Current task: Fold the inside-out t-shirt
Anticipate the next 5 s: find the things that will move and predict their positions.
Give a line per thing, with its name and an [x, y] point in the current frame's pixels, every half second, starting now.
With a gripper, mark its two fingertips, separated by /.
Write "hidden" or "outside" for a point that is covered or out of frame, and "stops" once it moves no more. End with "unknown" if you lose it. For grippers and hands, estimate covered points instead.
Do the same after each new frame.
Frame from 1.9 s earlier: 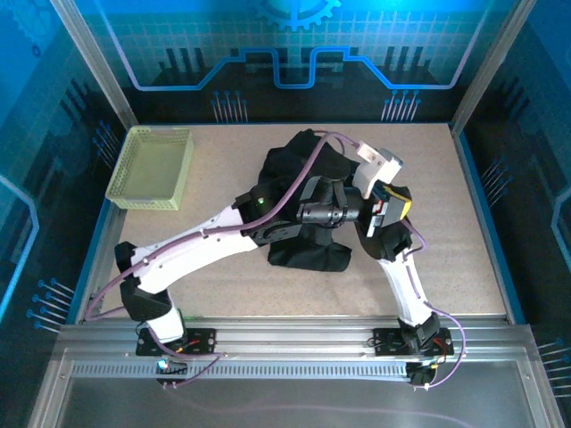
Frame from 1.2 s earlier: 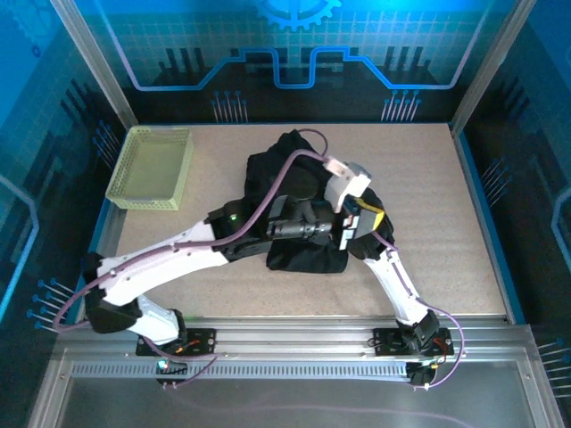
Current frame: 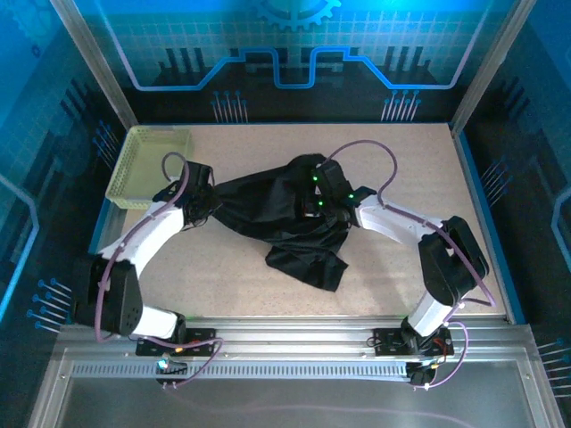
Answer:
black t-shirt: [291, 217] [302, 222] [307, 212] [298, 229] [300, 239] [303, 226] [290, 222] [294, 236] [292, 236] [287, 232] [283, 226]
robot's left gripper: [210, 205]/[210, 204] [227, 217]/[228, 217] [231, 225]/[237, 223] [264, 193]/[286, 190] [267, 200]/[285, 197] [256, 208]/[257, 208] [214, 203]/[228, 196] [271, 203]/[293, 211] [286, 209]/[294, 212] [271, 193]/[272, 193] [264, 190]/[265, 190]
robot's right gripper: [307, 205]/[308, 205] [307, 199]/[307, 199] [307, 188]/[307, 188] [293, 211]/[293, 211] [301, 203]/[302, 203] [325, 170]/[325, 170] [322, 166]/[323, 166] [311, 182]/[311, 182] [310, 182]/[310, 182] [312, 187]/[331, 184] [311, 230]/[334, 228]

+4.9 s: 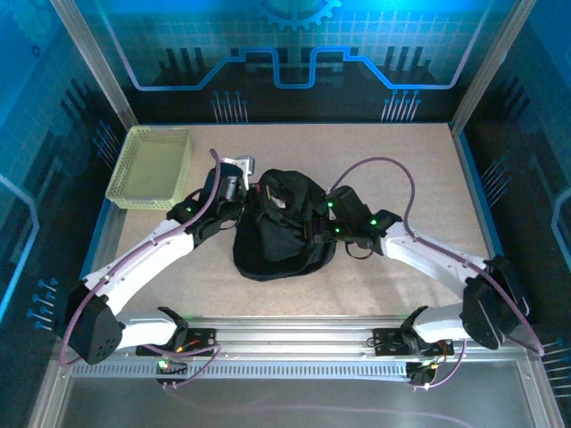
black t-shirt: [283, 228] [285, 216] [303, 225] [304, 225] [305, 224] [310, 214] [314, 204] [308, 205] stops
robot's left gripper: [265, 190]/[266, 190] [234, 185]/[235, 184] [237, 216]/[246, 210] [249, 219]/[271, 213] [267, 219]/[271, 217] [209, 154]/[210, 154] [221, 172]/[221, 171] [222, 180]/[224, 178] [219, 218]/[244, 208] [233, 231]/[251, 224] [247, 218]/[248, 218]
robot's right gripper: [311, 229]/[335, 226] [351, 211]/[352, 211] [349, 212]/[351, 212] [347, 208]/[349, 208] [348, 209]/[350, 209] [396, 162]/[397, 163] [396, 162]/[397, 162] [350, 184]/[373, 183] [301, 225]/[320, 217] [300, 213]/[311, 208] [307, 204]/[307, 204]

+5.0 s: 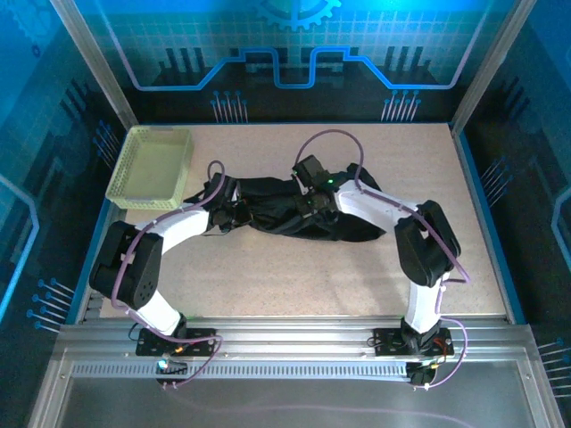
black t-shirt: [306, 208] [305, 209] [305, 222] stops
robot's left gripper: [247, 218]/[248, 218] [233, 196]/[234, 196] [229, 213]/[229, 213] [233, 218]/[233, 217] [233, 218]/[233, 217] [227, 217]/[228, 217] [218, 216]/[239, 210] [267, 235]/[286, 228] [273, 227]/[286, 225] [276, 215]/[277, 215] [282, 213]/[282, 213]
robot's right gripper: [307, 204]/[307, 204] [319, 197]/[319, 197] [324, 213]/[337, 209] [286, 222]/[297, 214] [294, 219]/[301, 213] [302, 209]/[303, 209] [308, 205]/[309, 204] [297, 216]/[297, 215] [296, 216]/[296, 216] [296, 215]/[297, 215] [307, 196]/[314, 194]

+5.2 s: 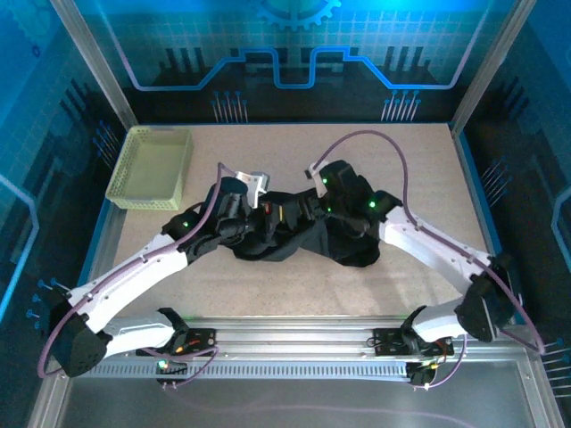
robot's left gripper: [280, 210]/[281, 210] [278, 202]/[278, 202] [274, 199]/[274, 199] [264, 193]/[269, 192] [262, 217]/[284, 225] [279, 218]/[298, 226] [289, 210]/[289, 210] [280, 200]/[281, 200] [277, 191]/[277, 191] [276, 191]/[277, 191] [271, 188]/[271, 188]
robot's right gripper: [304, 201]/[319, 194] [284, 230]/[295, 221] [283, 219]/[284, 218] [289, 212]/[289, 211] [299, 187]/[299, 187] [295, 189]/[295, 189] [294, 192]/[295, 192] [299, 201]/[316, 196] [286, 230]/[296, 222] [278, 213]/[285, 208] [277, 211]/[277, 211]

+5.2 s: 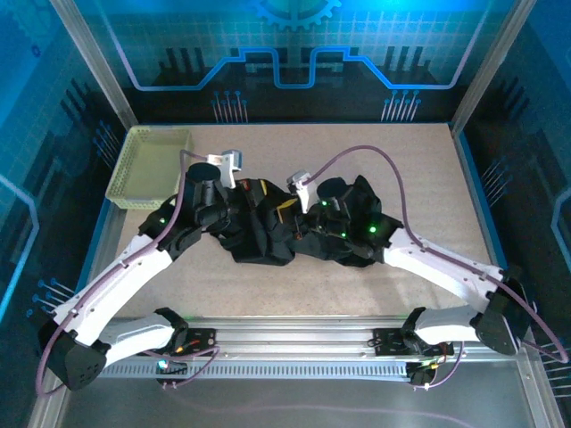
black t-shirt: [296, 223] [296, 223] [298, 224] [300, 224] [301, 225] [301, 225] [310, 225] [317, 225] [310, 224] [277, 227] [268, 232]
robot's left gripper: [264, 185]/[264, 185] [259, 184]/[260, 184] [261, 185]/[261, 185] [241, 189]/[241, 189] [232, 206]/[245, 202] [261, 213]/[278, 218] [223, 214]/[247, 208] [249, 231]/[271, 227] [248, 208]/[249, 207] [233, 153]/[234, 153] [306, 237]/[328, 236]
robot's right gripper: [280, 209]/[280, 208] [293, 202]/[294, 202] [281, 228]/[294, 219] [289, 216]/[289, 215] [297, 216]/[297, 216] [289, 211]/[289, 211] [366, 197]/[366, 197] [368, 210]/[369, 210] [372, 183]/[372, 183] [358, 151]/[359, 151] [354, 193]/[374, 197]

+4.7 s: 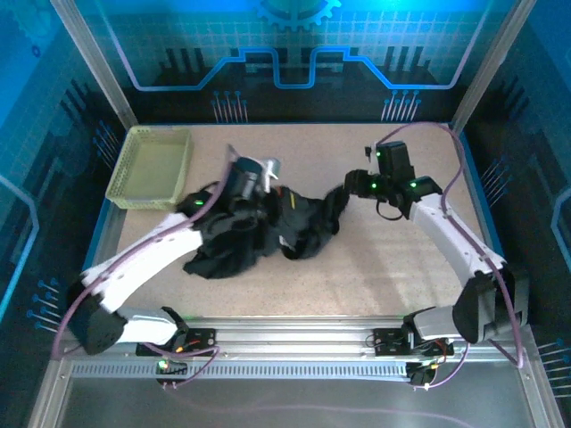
black t-shirt: [263, 228] [271, 235] [275, 238] [276, 237] stops
robot's left gripper: [291, 200]/[292, 200] [280, 214]/[304, 210] [262, 234]/[285, 229] [286, 241]/[289, 240] [276, 245]/[276, 245] [252, 235]/[272, 236] [280, 239]/[297, 247] [289, 236]/[291, 237] [285, 237]/[288, 238] [273, 234]/[289, 243] [287, 234]/[287, 234]
robot's right gripper: [349, 181]/[361, 183] [344, 203]/[364, 206] [320, 241]/[338, 240] [313, 240]/[314, 240] [323, 222]/[323, 222] [311, 223]/[312, 223] [301, 223]/[302, 222] [304, 219]/[305, 219] [318, 211]/[319, 211] [300, 222]/[301, 222] [299, 224]/[300, 224]

